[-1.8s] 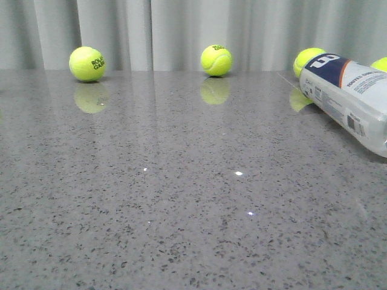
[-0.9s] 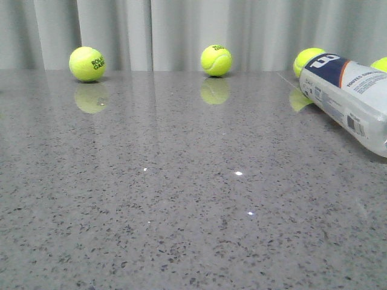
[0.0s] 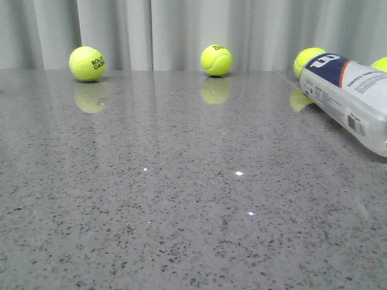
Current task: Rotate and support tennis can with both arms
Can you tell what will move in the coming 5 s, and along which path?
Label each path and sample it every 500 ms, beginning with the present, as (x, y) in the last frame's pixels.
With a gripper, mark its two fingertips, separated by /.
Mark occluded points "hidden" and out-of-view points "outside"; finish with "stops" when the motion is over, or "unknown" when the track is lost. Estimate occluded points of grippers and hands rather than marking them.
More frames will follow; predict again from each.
white and blue Wilson tennis can: (353, 100) (353, 100) (351, 93) (348, 85) (310, 52) (221, 65) (204, 92) (200, 105) (199, 102) (196, 92) (194, 84)
robot's right gripper: outside outside (385, 27)/outside (344, 81)/outside (307, 29)/(339, 36) (227, 60)/(225, 43) (221, 96)/(218, 78) (224, 100)/(220, 77) (241, 34)/(236, 12) outside outside

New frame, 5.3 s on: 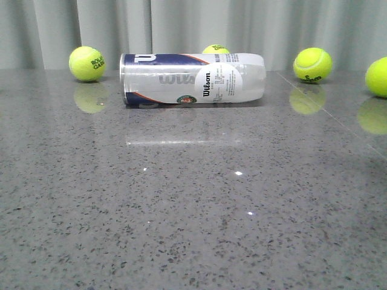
white and blue Wilson tennis can: (192, 79) (194, 86) (196, 95) (196, 97) (194, 87) (193, 81) (193, 83) (187, 45) (146, 23) (116, 26) (122, 45)
robot's left gripper: outside outside outside outside (57, 84)/(83, 56) (98, 70)/(120, 43) (136, 77)/(149, 58) (152, 33)/(153, 31) outside outside outside

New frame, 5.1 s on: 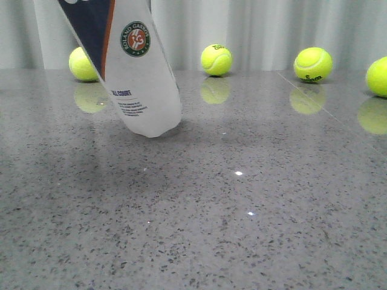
white and blue Wilson tennis can: (123, 48) (132, 47) (141, 46) (148, 45) stops

